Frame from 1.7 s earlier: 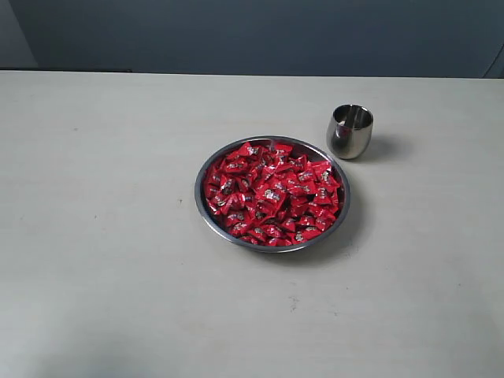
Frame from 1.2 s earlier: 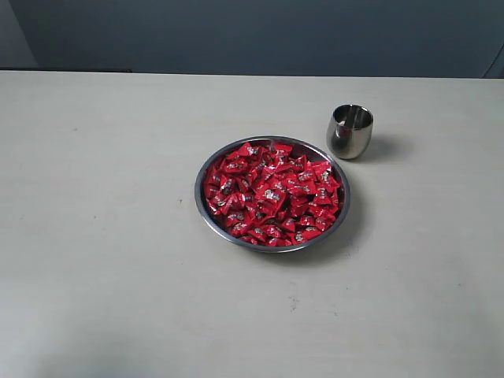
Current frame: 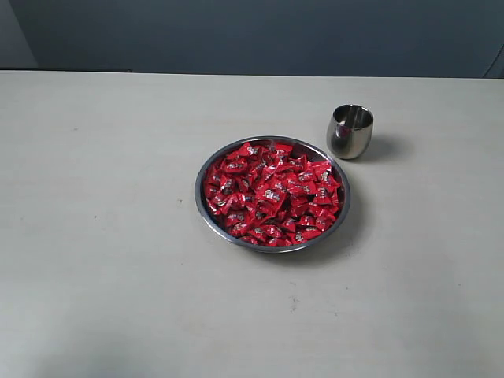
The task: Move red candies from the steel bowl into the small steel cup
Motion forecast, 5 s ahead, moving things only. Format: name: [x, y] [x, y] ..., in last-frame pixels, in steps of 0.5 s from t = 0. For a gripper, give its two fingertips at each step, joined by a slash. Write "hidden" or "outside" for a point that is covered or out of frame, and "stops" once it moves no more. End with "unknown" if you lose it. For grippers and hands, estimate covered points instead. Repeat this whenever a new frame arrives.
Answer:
red wrapped candy: [272, 195] [272, 195] [272, 195] [272, 196] [272, 198] [273, 199] [290, 167] [323, 117] [342, 113] [354, 111] hidden
robot's right gripper: outside [487, 7]/[487, 7] [336, 105]/[336, 105] [265, 174]/[290, 164] [249, 192]/[272, 180] [252, 208]/[274, 196] [262, 199]/[274, 192] [349, 67]/[364, 64] [340, 85]/[353, 83] [344, 105]/[356, 102] [313, 111]/[332, 110]

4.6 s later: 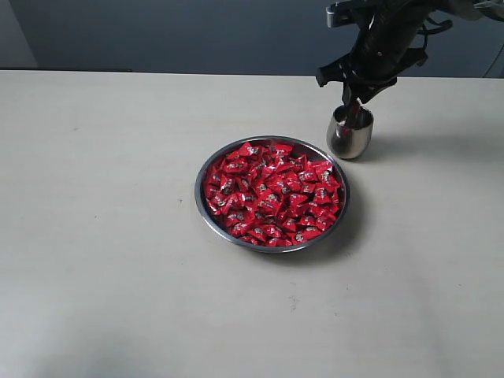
red wrapped candy: [305, 188] [305, 188] [305, 188] [305, 187] [306, 187] [306, 187] [306, 187] [306, 187] [305, 189] [303, 188] [311, 160]
robot's right gripper: [341, 105]/[359, 101] [300, 115]/[318, 114] [283, 151]/[301, 148] [260, 166]/[278, 162] [261, 194]/[277, 184] [268, 188]/[283, 177] [281, 189]/[297, 178] [281, 188]/[297, 177] [282, 196]/[298, 185] [285, 194]/[295, 187] [283, 163]/[295, 156]

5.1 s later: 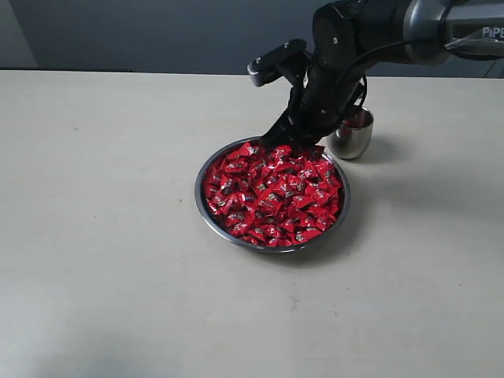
red wrapped candy: [313, 152] [371, 72] hidden hidden hidden hidden hidden hidden hidden hidden hidden
red wrapped candy: [280, 161] [280, 161] [280, 161] [280, 161] [280, 161] [280, 161] [280, 161] [280, 161] [280, 159] [307, 130] [335, 101]
robot's right gripper: [291, 153]/[302, 146] [355, 60]/[368, 56] [344, 96]/[356, 93] [341, 102]/[359, 98] [311, 106]/[328, 105] [302, 131]/[307, 130] [276, 143]/[285, 141] [273, 158]/[292, 152] [261, 163]/[279, 156] [264, 173]/[281, 166] [272, 150]/[284, 145]

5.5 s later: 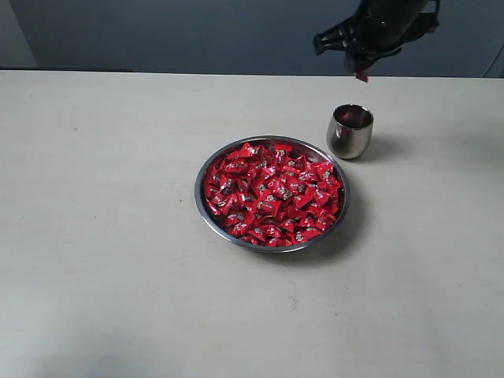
red wrapped candy: [361, 74] [360, 105] [358, 108] hidden hidden hidden hidden hidden hidden hidden hidden
red wrapped candy: [250, 150] [250, 150] [250, 150] [250, 150] [250, 150] [250, 150] [252, 151] [254, 153] [257, 157] [258, 156] [280, 117]
robot's right gripper: [344, 71]/[358, 68] [345, 99]/[358, 98] [341, 103]/[360, 100] [311, 99]/[332, 99] [230, 117]/[251, 110] [237, 123]/[257, 116] [232, 153]/[252, 145] [239, 159]/[257, 151] [244, 161]/[253, 157] [251, 159]/[251, 159] [268, 117]/[268, 117]

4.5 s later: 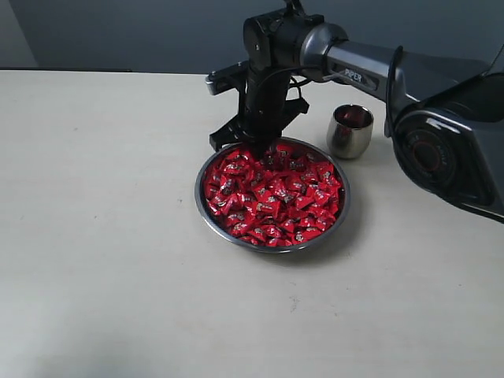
red wrapped candy: [258, 156] [280, 117] [352, 84] [353, 109] [356, 125] stops
robot's right gripper: [251, 159]/[251, 159] [268, 117]/[268, 117] [361, 72]/[361, 71] [351, 99]/[351, 99] [337, 101]/[357, 99] [316, 84]/[321, 85] [282, 167]/[287, 166] [271, 173]/[275, 171] [261, 196]/[281, 185] [261, 185]/[280, 175] [266, 203]/[285, 192]

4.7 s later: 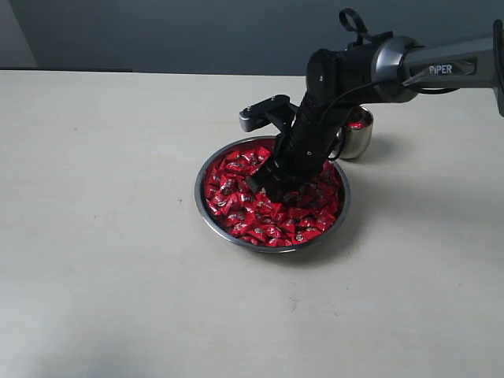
red wrapped candy: [284, 195] [286, 195] [302, 171] [319, 147] [351, 94] [357, 94] [355, 114] [354, 120] hidden hidden hidden
robot's right gripper: [265, 203]/[284, 193] [273, 200]/[285, 193] [275, 193]/[283, 188] [293, 162]/[302, 158] [351, 69]/[362, 66] [346, 99]/[355, 96] [350, 110]/[359, 106] [344, 115]/[362, 108] [330, 113]/[349, 111] [315, 172]/[335, 168] [305, 183]/[324, 179]

